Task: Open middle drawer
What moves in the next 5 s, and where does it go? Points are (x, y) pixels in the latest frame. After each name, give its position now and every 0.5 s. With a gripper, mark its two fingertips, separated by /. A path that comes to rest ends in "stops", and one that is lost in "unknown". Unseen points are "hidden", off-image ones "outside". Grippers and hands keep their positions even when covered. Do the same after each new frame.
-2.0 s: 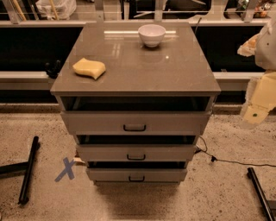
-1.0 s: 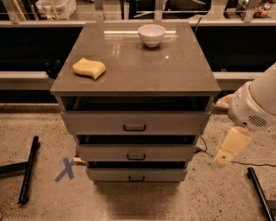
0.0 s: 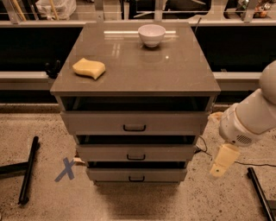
gray drawer with black handle: (136, 148) (136, 148) (136, 148) (136, 148) (136, 148) (136, 148) (136, 148) (136, 149) (136, 151) (136, 153) (136, 155)
robot gripper: (209, 117)/(213, 177) (197, 132)/(205, 188) (193, 139)/(201, 191) (189, 141)/(196, 191) (182, 144)/(189, 190) (177, 142)/(182, 185) (172, 141)/(177, 180) (169, 141)/(173, 175) (169, 145)/(171, 167) (169, 150)/(170, 162) (170, 148)/(172, 172)

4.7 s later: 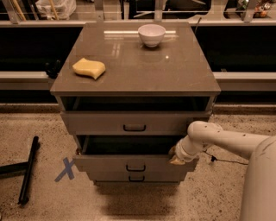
gray drawer with black handle: (136, 155) (136, 156) (136, 156) (136, 157) (135, 161) (135, 166) stops
robot gripper: (169, 153)/(170, 162) (170, 146)/(174, 178) (169, 148)/(173, 185) (166, 156)/(170, 186) (165, 162)/(166, 180) (164, 175)/(167, 187) (163, 175)/(166, 187) (163, 175)/(166, 188) (162, 171)/(169, 195) (161, 164)/(173, 203) (162, 164)/(177, 208)

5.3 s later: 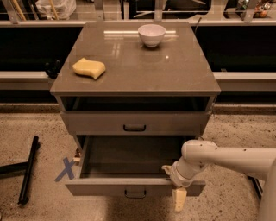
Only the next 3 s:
gray drawer with black handle: (135, 167) (135, 167) (135, 170) (135, 172) stops
robot gripper: (162, 167)/(178, 211) (163, 174)/(172, 203) (164, 181)/(167, 193) (165, 186)/(168, 198) (166, 188)/(169, 202) (171, 170)/(183, 208) (183, 154)/(194, 202)

